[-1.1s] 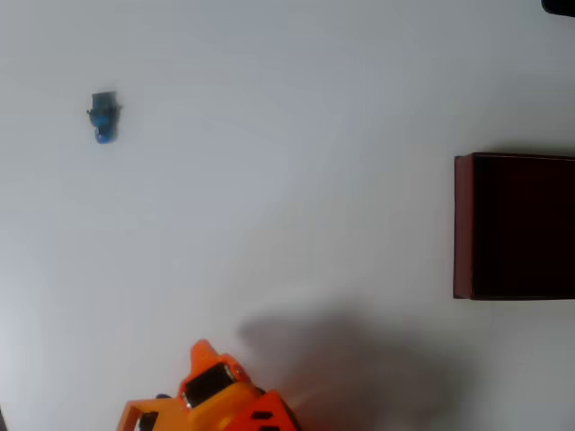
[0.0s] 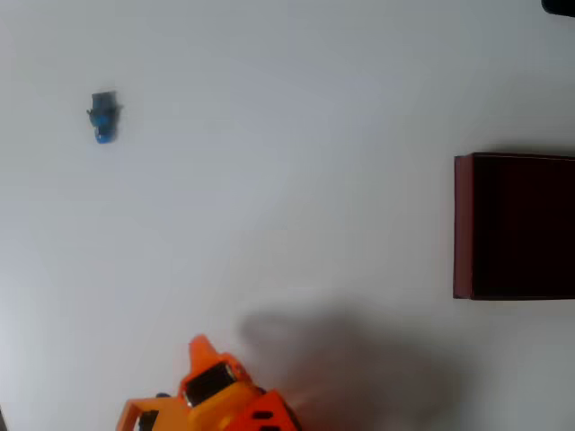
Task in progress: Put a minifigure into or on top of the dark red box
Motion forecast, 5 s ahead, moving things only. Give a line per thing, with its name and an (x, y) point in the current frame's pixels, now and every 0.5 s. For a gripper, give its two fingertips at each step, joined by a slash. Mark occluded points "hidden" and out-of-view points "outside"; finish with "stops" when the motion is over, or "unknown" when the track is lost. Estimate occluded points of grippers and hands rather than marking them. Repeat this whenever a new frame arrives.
gripper: (205, 344)/(202, 341) (197, 321)/(199, 318) (165, 299)/(189, 289) (110, 240)/(139, 234) (115, 202)/(148, 196) (90, 174)/(123, 167) (97, 156)/(130, 149) (86, 141)/(118, 134) (89, 140)/(120, 133) (93, 134)/(116, 129) (93, 135)/(100, 134)

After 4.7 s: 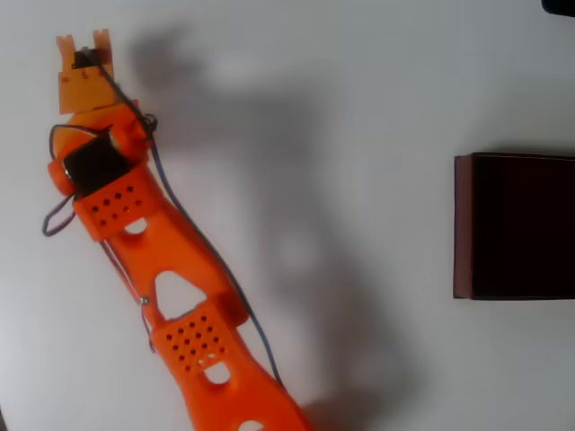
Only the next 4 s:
gripper: (95, 136)/(103, 135) (107, 145)/(114, 143) (248, 127)/(254, 121) (490, 278)/(499, 274) (525, 275)/(532, 273) (498, 263)/(514, 254) (263, 309)/(263, 309) (185, 360)/(185, 360) (176, 369)/(176, 369)

